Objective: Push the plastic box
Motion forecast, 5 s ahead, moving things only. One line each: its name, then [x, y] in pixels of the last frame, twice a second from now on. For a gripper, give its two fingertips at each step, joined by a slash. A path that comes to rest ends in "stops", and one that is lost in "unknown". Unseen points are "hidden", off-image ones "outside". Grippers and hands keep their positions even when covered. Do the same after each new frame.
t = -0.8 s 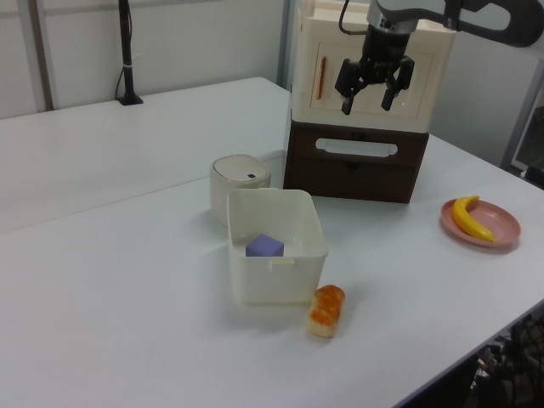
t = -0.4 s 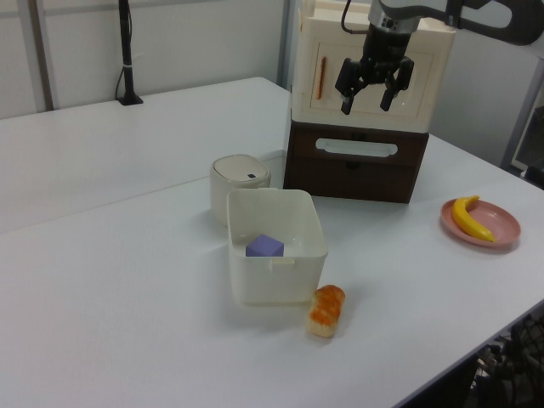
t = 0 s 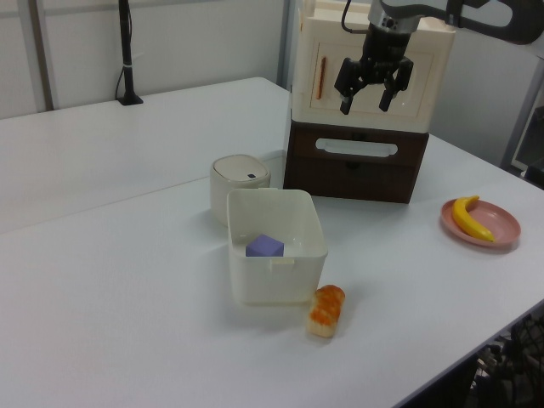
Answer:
white plastic box: [275, 247] [275, 247] [275, 247] [275, 247] [275, 247] [275, 247] [275, 246] [273, 246] [266, 245] [254, 244] [241, 244]
purple cube: [264, 252] [264, 252] [264, 252] [264, 252] [264, 252] [264, 252] [264, 252] [262, 252] [257, 252] [247, 250] [237, 250]
gripper: [382, 110]/[346, 113] [382, 111]/[347, 115] [378, 129]/[359, 142] [372, 159]/[373, 176] [349, 189]/[357, 209] [340, 206]/[349, 228] [336, 214]/[346, 237] [331, 221]/[337, 245] [321, 224]/[323, 250] [306, 222]/[307, 248] [300, 223]/[300, 249]

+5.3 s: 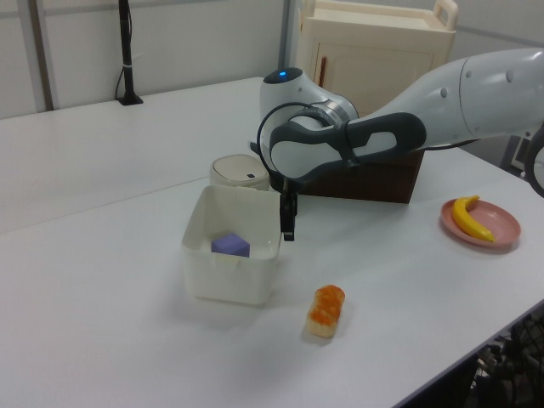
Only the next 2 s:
white plastic box: [233, 244] [223, 243] [217, 242] stops
purple cube: [230, 250] [221, 250] [215, 248] stops
gripper: [293, 213]/[290, 239] [284, 210]/[280, 236] [278, 202]/[273, 229] [342, 138]/[323, 161] [396, 107]/[358, 113]

